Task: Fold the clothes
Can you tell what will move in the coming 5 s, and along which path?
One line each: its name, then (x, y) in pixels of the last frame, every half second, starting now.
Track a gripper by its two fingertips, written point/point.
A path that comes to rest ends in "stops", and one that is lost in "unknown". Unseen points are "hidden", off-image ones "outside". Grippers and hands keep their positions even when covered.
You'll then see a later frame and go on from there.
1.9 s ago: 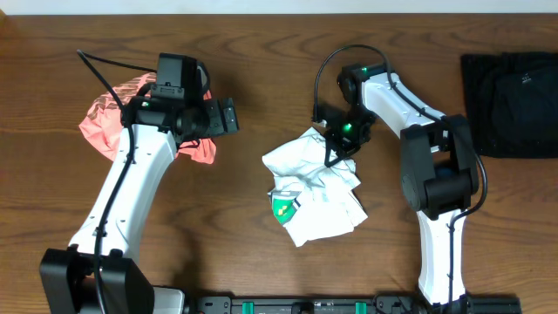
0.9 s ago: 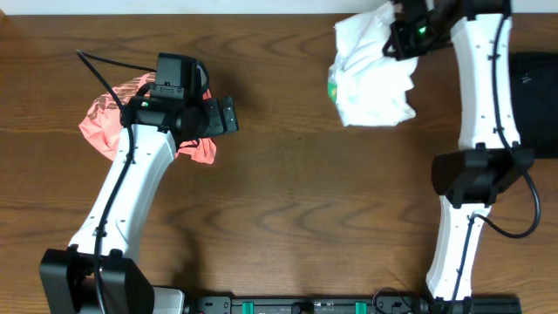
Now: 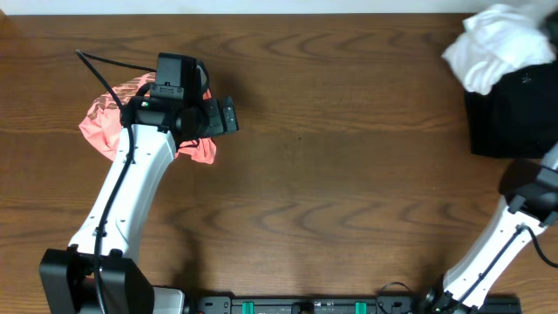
white shirt with green print: (501, 46) (542, 61) (538, 53) (534, 43) (529, 37) (522, 69) (521, 78) stops
robot's left gripper: (194, 126)/(234, 117) (194, 126)/(234, 117) (194, 126)/(234, 117) (194, 126)/(234, 117) (194, 121)/(235, 112) (194, 121)/(235, 112) (194, 121)/(235, 112) (194, 118)/(234, 109) (174, 103)/(219, 94) (163, 105)/(210, 95) (163, 105)/(210, 95)
robot's right gripper: (552, 29)/(553, 30) outside outside outside outside outside outside (540, 21)/(556, 57) (463, 34)/(514, 32) (375, 73)/(424, 50) (376, 73)/(426, 51)

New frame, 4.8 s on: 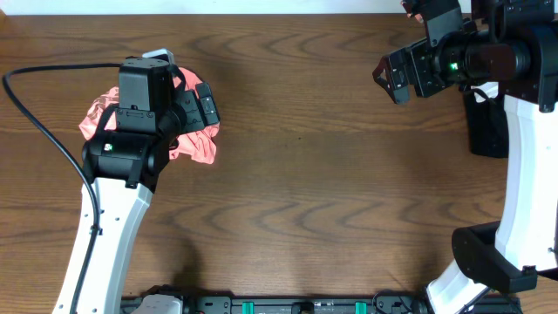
robot's left gripper: (163, 105)/(210, 95) (163, 105)/(210, 95) (162, 105)/(209, 95) (162, 105)/(209, 94) (162, 105)/(209, 95) (162, 105)/(209, 95) (162, 105)/(209, 95) (160, 111)/(207, 102) (153, 132)/(198, 124) (149, 172)/(191, 164) (152, 180)/(193, 173)
robot's right gripper: (376, 73)/(426, 51) (376, 73)/(426, 51) (419, 67)/(485, 43) (414, 147)/(468, 138) (399, 177)/(446, 171) (403, 176)/(451, 171) stops

